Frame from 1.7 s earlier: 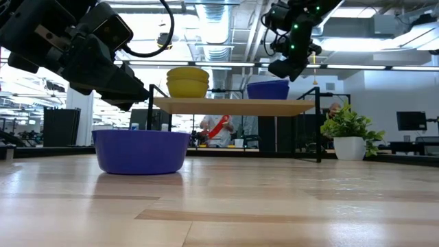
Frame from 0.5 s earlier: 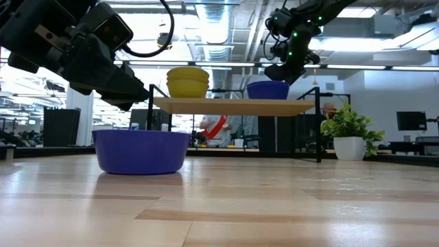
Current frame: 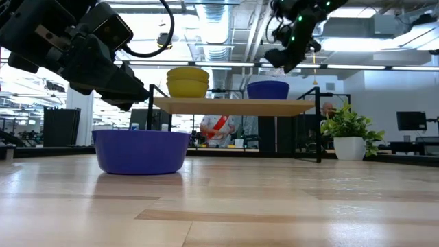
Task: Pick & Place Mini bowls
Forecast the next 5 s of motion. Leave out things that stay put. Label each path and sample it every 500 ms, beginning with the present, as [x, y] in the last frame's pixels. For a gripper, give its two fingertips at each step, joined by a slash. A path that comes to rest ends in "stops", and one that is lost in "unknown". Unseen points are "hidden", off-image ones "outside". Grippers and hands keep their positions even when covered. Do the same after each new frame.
purple mini bowl: [141, 152] [141, 152] [141, 152] [141, 152] [141, 152] [141, 152] [141, 152] [142, 152] [144, 152] [148, 152] [154, 147]
robot's left gripper: [147, 93]/[139, 87] [139, 92]/[128, 85] [138, 89]/[127, 82] [116, 73]/[99, 66] [138, 76]/[123, 69] [157, 84]/[140, 76] [145, 105]/[125, 99] [142, 130]/[121, 129] [135, 139]/[116, 139] [131, 139]/[121, 139] [127, 138]/[126, 138]
robot's right gripper: [285, 73]/[285, 73] [273, 40]/[273, 40] [279, 25]/[279, 25] [277, 11]/[277, 11] [281, 6]/[281, 6] [294, 6]/[294, 6] [295, 13]/[294, 13] stops

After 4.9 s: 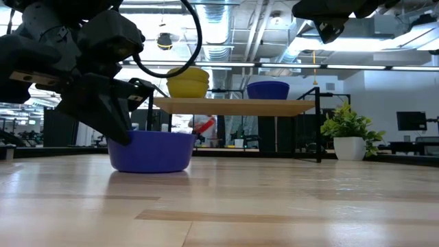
purple mini bowl: [151, 152] [167, 128] [182, 111] [195, 103] [207, 97] [200, 96] stops
robot's left gripper: [127, 138]/[126, 138] [136, 124]/[136, 124] [156, 91]/[156, 91] [172, 88]/[172, 88] [185, 87]/[185, 87] [176, 79]/[176, 79] stops
robot's right gripper: [295, 13]/[295, 13] [292, 16]/[292, 16] [273, 31]/[273, 31] [266, 35]/[266, 35] [242, 64]/[244, 67] [233, 83]/[235, 86] [234, 74]/[236, 79] [234, 74]/[236, 80] [229, 72]/[237, 85] [232, 73]/[244, 87] [232, 78]/[243, 92]

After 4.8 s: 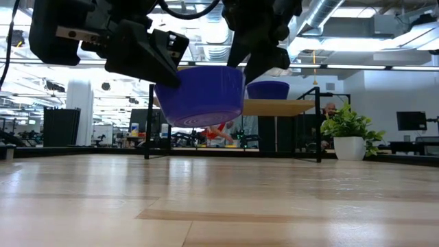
purple mini bowl: [200, 96] [202, 94] [203, 93] [209, 92] [235, 97] [258, 92] [274, 36] [286, 19] [279, 21] [270, 35] [270, 56]
robot's left gripper: [176, 79]/[176, 79] [178, 76]/[178, 76] [179, 75]/[179, 75] [182, 70]/[182, 70] [182, 70]/[170, 68] [187, 75]/[174, 73] [170, 68]/[159, 65] [152, 25]/[141, 20] [181, 23]/[180, 17] [172, 10]/[168, 2] [173, 17]/[168, 9]
robot's right gripper: [232, 68]/[243, 84] [226, 85]/[237, 98] [228, 91]/[237, 101] [234, 96]/[235, 97] [238, 98]/[238, 98] [262, 100]/[262, 100] [271, 54]/[271, 54] [283, 40]/[283, 40] [278, 28]/[278, 28] [280, 44]/[280, 44] [282, 61]/[282, 61]

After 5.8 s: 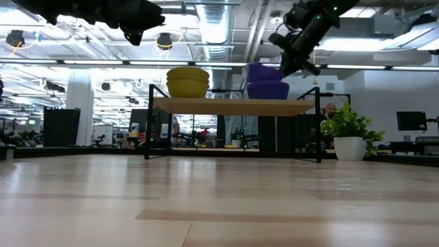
purple mini bowl: [265, 75] [266, 72] [268, 74] [268, 79] [269, 84] [269, 88] stops
robot's left gripper: [164, 18]/[160, 11] [163, 23]/[158, 16] [163, 23]/[158, 16] [163, 23]/[158, 16] [163, 23]/[158, 16] [163, 23]/[158, 16] [162, 23]/[158, 16] [141, 22]/[135, 14] [119, 19]/[114, 11] [113, 44]/[109, 36] [120, 64]/[116, 57]
robot's right gripper: [277, 79]/[277, 79] [277, 76]/[277, 76] [282, 79]/[282, 79] [281, 83]/[281, 83] [280, 83]/[280, 83] [279, 82]/[282, 84] [277, 79]/[280, 81] [279, 49]/[282, 51] [309, 11]/[310, 15] [337, 26]/[335, 32] [354, 39]/[349, 45]

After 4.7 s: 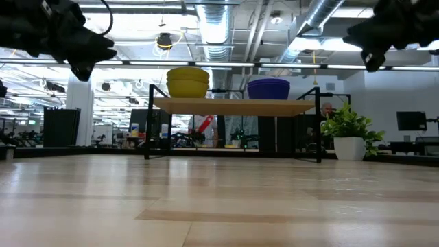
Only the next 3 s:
robot's left gripper: [117, 53]/[113, 46] [119, 73]/[116, 66] stops
robot's right gripper: [345, 34]/[342, 40] [361, 42]/[356, 48] [366, 51]/[359, 57] stops

